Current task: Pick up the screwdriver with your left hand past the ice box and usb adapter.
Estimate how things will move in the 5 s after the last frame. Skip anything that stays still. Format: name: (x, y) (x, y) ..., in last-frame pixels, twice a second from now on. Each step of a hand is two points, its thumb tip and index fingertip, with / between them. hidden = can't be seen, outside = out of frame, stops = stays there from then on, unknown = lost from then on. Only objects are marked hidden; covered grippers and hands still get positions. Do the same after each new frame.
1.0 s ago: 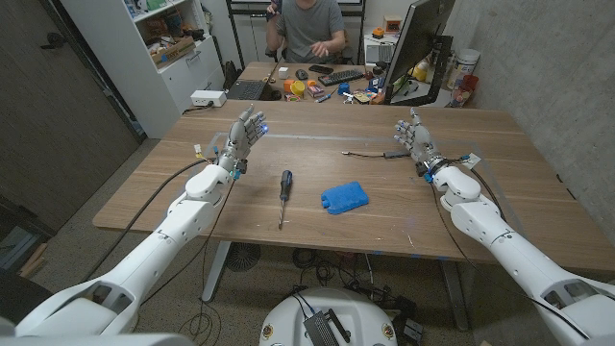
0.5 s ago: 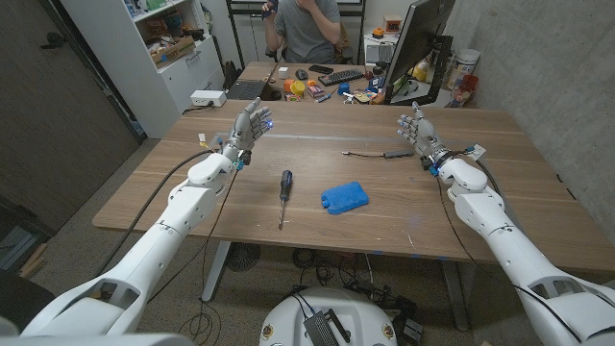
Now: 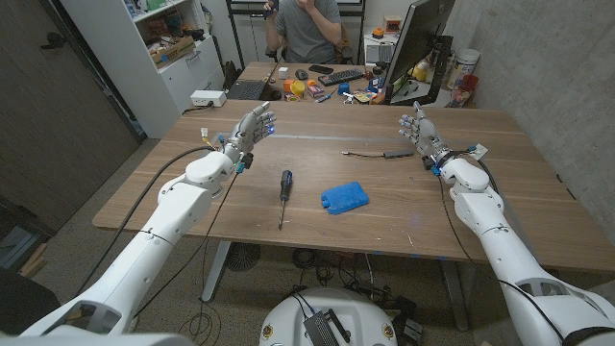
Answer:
left robot hand: (266, 102)/(272, 112) (267, 111)/(268, 123) (267, 118)/(262, 131) (267, 126)/(256, 138) (272, 136)/(253, 148) (277, 145)/(257, 158) (282, 152)/(263, 165) (288, 158)/(268, 171) (293, 164)/(272, 176) (295, 168)/(274, 178) (297, 173)/(275, 180)
right robot hand: (416, 104)/(403, 116) (415, 102)/(403, 114) (417, 98)/(405, 109) (418, 93)/(406, 103) (421, 81)/(410, 88) (423, 73)/(412, 81) (422, 67)/(411, 77) stops
human hand on the right: (302, 2)/(299, 0) (304, 4)/(299, 6) (309, 31)/(305, 34) (315, 58)/(311, 62) stops

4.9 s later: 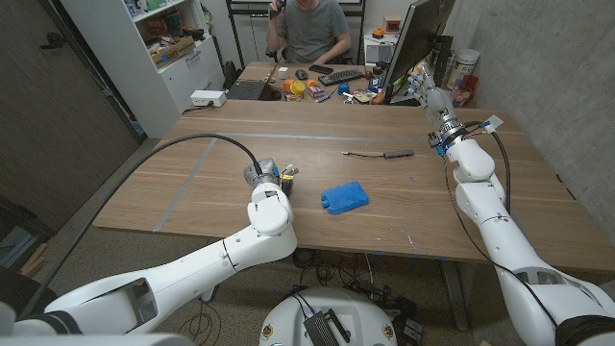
black and blue screwdriver: (284, 195) (284, 195) (284, 195) (281, 194) (277, 195) (278, 195) (280, 193) (274, 180) (263, 151) (262, 105) (265, 74)
left robot hand: (297, 171)/(275, 180) (297, 179)/(276, 183) (294, 184)/(278, 183) (290, 185)/(279, 182) (288, 185)/(280, 181) (290, 185)/(283, 180) (293, 181)/(285, 177) (287, 168)/(278, 162) (277, 138)/(268, 132) (277, 91)/(268, 83) (282, 60)/(271, 50)
right robot hand: (424, 64)/(412, 74) (426, 63)/(414, 73) (428, 63)/(416, 72) (432, 62)/(420, 69) (436, 60)/(422, 67) (440, 59)/(424, 66) (441, 58)/(426, 65) (439, 58)/(424, 65) (436, 58)/(421, 65) (432, 58)/(418, 66) (430, 59)/(417, 66)
human hand on the right: (316, 59)/(311, 62) (316, 59)/(311, 62) (316, 59)/(311, 62) (316, 59)/(311, 62) (316, 59)/(311, 62) (316, 59)/(311, 62) (316, 59)/(311, 62) (316, 59)/(311, 62) (313, 56)/(309, 60) (318, 62)/(318, 66) (324, 69)/(329, 74)

